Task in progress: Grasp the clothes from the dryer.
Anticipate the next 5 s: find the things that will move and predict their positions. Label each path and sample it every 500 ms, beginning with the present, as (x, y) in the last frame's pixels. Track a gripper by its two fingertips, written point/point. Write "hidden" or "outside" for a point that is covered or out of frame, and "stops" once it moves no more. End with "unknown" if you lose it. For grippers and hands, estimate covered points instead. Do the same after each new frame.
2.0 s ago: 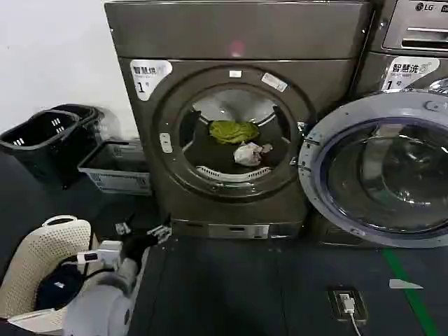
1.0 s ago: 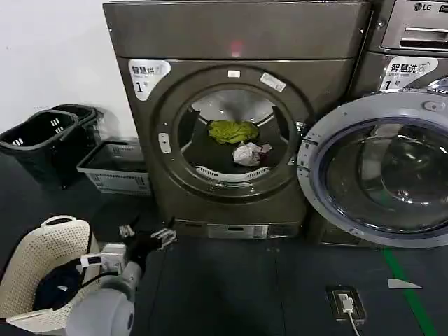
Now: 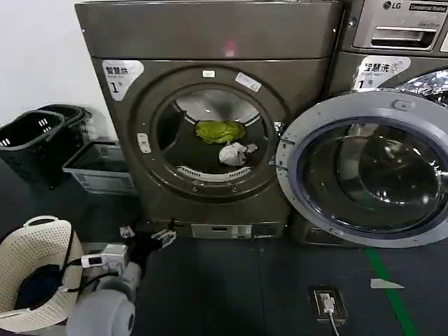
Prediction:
white crumpled cloth: (236, 154) (230, 154) (224, 155) (222, 155) (220, 155) (219, 158) (220, 162) (218, 167) (217, 172) (218, 176) (217, 182)

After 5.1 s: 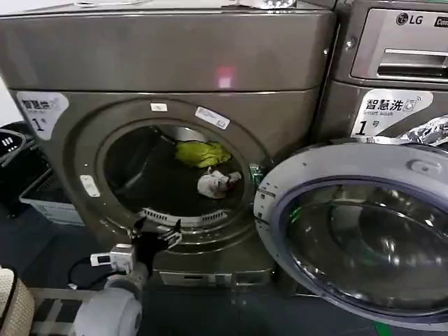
white crumpled cloth: (217, 183) (216, 189) (214, 196) (212, 203) (210, 210) (209, 218) stops
black robot gripper: (145, 217)/(180, 220) (146, 217)/(181, 222) (147, 218)/(182, 223) (147, 218)/(182, 224) (149, 219)/(184, 224) (154, 214)/(187, 219) (166, 197)/(193, 205) (180, 199)/(194, 218) (197, 210)/(195, 230) (206, 207)/(200, 228) (210, 212)/(206, 224)

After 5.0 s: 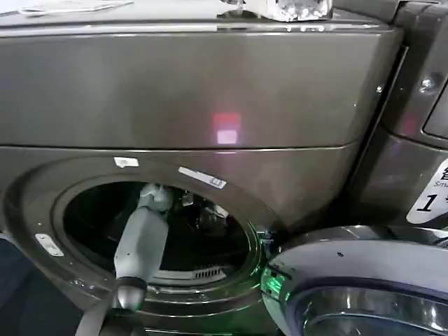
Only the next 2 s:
black robot gripper: (210, 212)/(206, 224) (202, 208)/(199, 216) (194, 204)/(193, 208) (179, 197)/(183, 199) (171, 196)/(175, 197)

